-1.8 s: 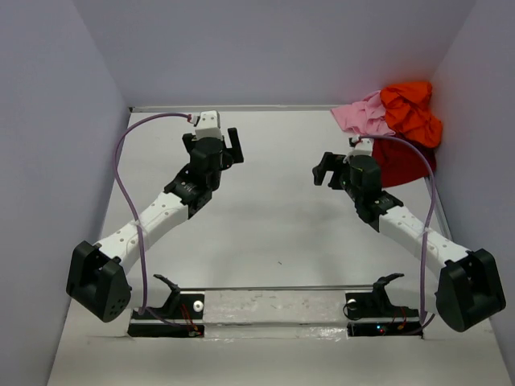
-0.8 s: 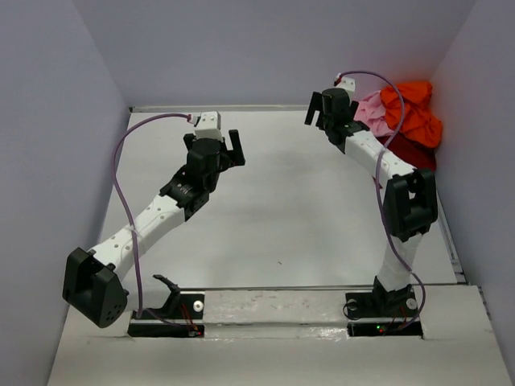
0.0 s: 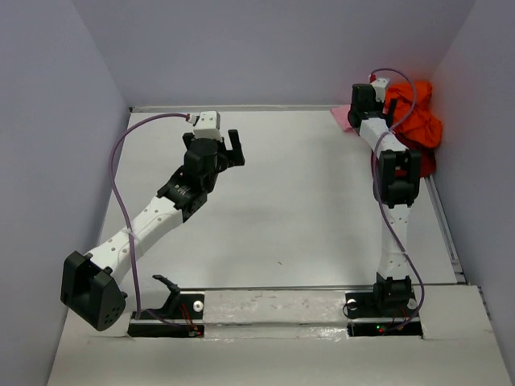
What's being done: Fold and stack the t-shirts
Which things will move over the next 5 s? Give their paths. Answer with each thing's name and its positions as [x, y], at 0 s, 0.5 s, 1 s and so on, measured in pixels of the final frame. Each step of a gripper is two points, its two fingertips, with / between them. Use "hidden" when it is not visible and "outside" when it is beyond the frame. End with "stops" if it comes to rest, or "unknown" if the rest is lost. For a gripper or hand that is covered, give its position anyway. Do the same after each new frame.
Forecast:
orange t-shirt: [413, 113] [413, 113] [413, 113] [412, 112] [381, 107] [335, 133] [288, 170] [260, 196] [269, 196] stops
robot's left gripper: [211, 145]/[239, 144] [212, 145]/[241, 145] [214, 145]/[243, 145] [214, 145]/[243, 145] [213, 145]/[241, 144] [208, 144]/[237, 143] [197, 141]/[227, 137] [195, 140]/[225, 136] [209, 150]/[238, 149] [203, 148]/[232, 145] [197, 146]/[227, 142]
robot's right gripper: [372, 117]/[394, 121] [404, 120]/[425, 126] [404, 124]/[405, 124] [395, 116]/[395, 116] [394, 74]/[394, 74] [305, 113]/[305, 113] [251, 143]/[251, 143] [291, 153]/[291, 153] [283, 184]/[303, 178] [259, 193]/[277, 185] [241, 198]/[258, 187]

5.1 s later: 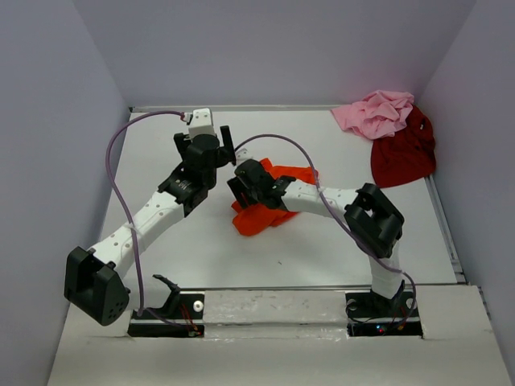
orange t-shirt: [271, 195] [270, 196] [269, 195] [269, 196] [269, 196] [269, 196] [266, 195] [270, 189] [281, 194] [288, 180] [240, 155]
robot's left gripper: [197, 146]/[226, 142] [172, 145]/[202, 136] [169, 147]/[197, 137] [173, 147]/[202, 139] [173, 147]/[202, 139] [173, 147]/[202, 139] [175, 146]/[204, 138] [182, 144]/[211, 137] [188, 145]/[217, 139] [184, 142]/[214, 135] [180, 143]/[210, 135]
robot's right gripper: [240, 199]/[256, 189] [239, 207]/[252, 198] [246, 201]/[246, 201] [238, 196]/[249, 188] [236, 200]/[247, 191] [241, 197]/[241, 197] [252, 171]/[252, 171] [274, 142]/[274, 142] [321, 159]/[321, 159] [275, 116]/[275, 116] [241, 83]/[241, 83]

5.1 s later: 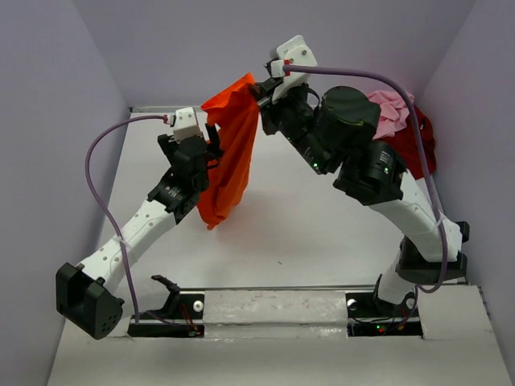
orange t-shirt: [228, 150] [334, 162] [328, 148] [189, 171] [272, 204] [319, 221] [310, 213] [305, 211] stops
robot's left gripper: [180, 143]/[210, 135] [184, 146]/[213, 139] [173, 144]/[203, 136] [167, 143]/[198, 133] [177, 146]/[207, 138] [177, 145]/[208, 138] [180, 146]/[211, 139] [181, 145]/[211, 139] [185, 144]/[216, 138] [188, 144]/[219, 139] [190, 145]/[221, 140]
robot's right gripper: [252, 81]/[252, 81] [379, 53]/[379, 53] [228, 99]/[228, 99] [270, 86]/[270, 86] [294, 128]/[294, 128] [286, 131]/[286, 131] [255, 133]/[272, 124] [297, 171]/[322, 165] [321, 207]/[343, 209] [332, 218]/[351, 224] [333, 225]/[352, 232]

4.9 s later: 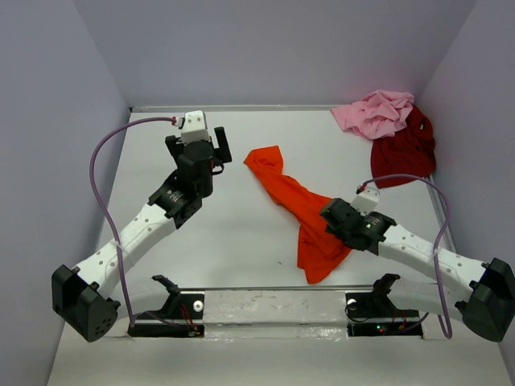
robot's right gripper: [333, 224]/[352, 232] [336, 227]/[352, 234] [339, 226]/[346, 229] [341, 226]/[341, 226] [331, 227]/[331, 227] [319, 217]/[336, 220] [321, 215]/[337, 219] [323, 213]/[339, 216] [329, 221]/[344, 226] [333, 225]/[347, 231] [338, 227]/[352, 234]

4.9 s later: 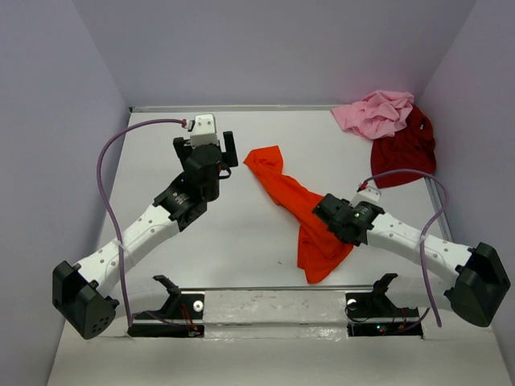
orange t-shirt: [305, 211] [305, 211] [305, 211] [305, 211] [299, 208] [299, 207] [299, 207] [299, 207] [300, 206] [306, 199] [309, 195]
robot's left gripper: [195, 146]/[226, 143] [197, 147]/[228, 144] [197, 147]/[229, 144] [198, 147]/[230, 145] [198, 147]/[230, 145] [199, 148]/[231, 146] [199, 148]/[231, 146] [200, 148]/[231, 146] [201, 149]/[232, 147] [211, 153]/[240, 151] [227, 159]/[251, 155]
robot's right gripper: [339, 227]/[353, 234] [334, 227]/[347, 234] [334, 231]/[347, 238] [332, 231]/[341, 236] [328, 226]/[334, 228] [322, 219]/[328, 220] [321, 216]/[329, 217] [327, 215]/[327, 215] [325, 198]/[325, 198] [337, 143]/[337, 143] [349, 142]/[349, 142]

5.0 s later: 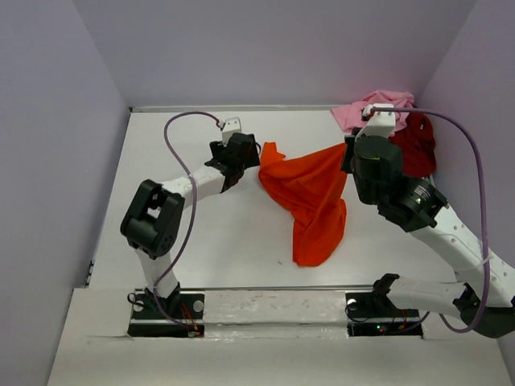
orange t-shirt: [309, 195] [308, 201] [309, 202] [309, 203] [309, 203] [310, 202] [307, 207] [295, 198] [282, 190] [246, 179] [272, 172]
robot's left gripper: [227, 159]/[251, 155] [248, 142]/[270, 138] [252, 141]/[273, 138] [260, 133]/[281, 131] [260, 142]/[280, 142] [266, 145]/[271, 145] [256, 156]/[256, 156] [221, 128]/[221, 128] [185, 134]/[185, 134] [140, 106]/[140, 106] [154, 97]/[154, 97]
robot's right gripper: [349, 142]/[349, 142] [347, 158]/[347, 158] [353, 168]/[353, 168] [354, 172]/[354, 172] [354, 172]/[354, 172] [358, 172]/[358, 172] [354, 174]/[354, 174] [349, 169]/[349, 169] [367, 143]/[367, 143] [396, 120]/[396, 120] [406, 93]/[406, 93]

